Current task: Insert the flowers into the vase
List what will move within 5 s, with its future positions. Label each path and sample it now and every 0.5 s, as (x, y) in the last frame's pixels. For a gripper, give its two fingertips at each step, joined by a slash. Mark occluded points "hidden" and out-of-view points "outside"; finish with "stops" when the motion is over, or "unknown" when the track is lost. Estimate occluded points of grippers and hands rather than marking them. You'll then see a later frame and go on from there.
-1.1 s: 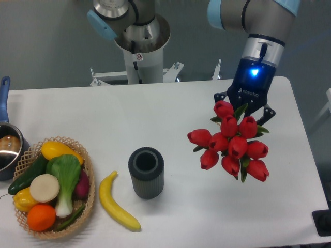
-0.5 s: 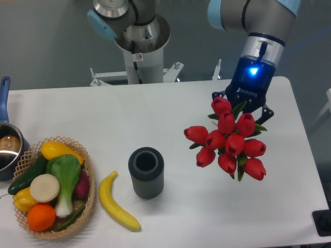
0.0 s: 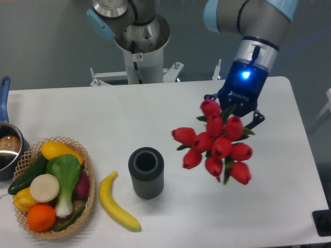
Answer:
red tulip bouquet: (217, 139) (173, 138) (138, 130) (121, 128) (122, 131) (129, 138) (138, 146) (144, 152) (144, 157) (142, 159) (145, 162)
gripper: (228, 147)/(219, 143) (180, 154)/(172, 148) (146, 152)/(139, 146) (129, 155)/(123, 147) (129, 156)/(123, 148) (132, 161)/(126, 153) (141, 163)/(135, 155) (145, 167)/(139, 160) (145, 171)/(139, 164) (149, 173)/(139, 161) (159, 175)/(143, 156)

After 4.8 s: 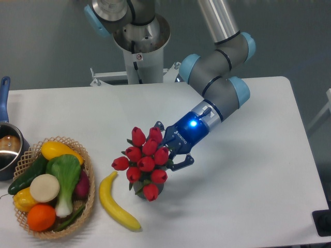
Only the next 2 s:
gripper: (154, 173)/(142, 159) (170, 174)/(147, 149) (175, 163)/(151, 139) (206, 148)/(179, 131) (262, 100)/(231, 94)

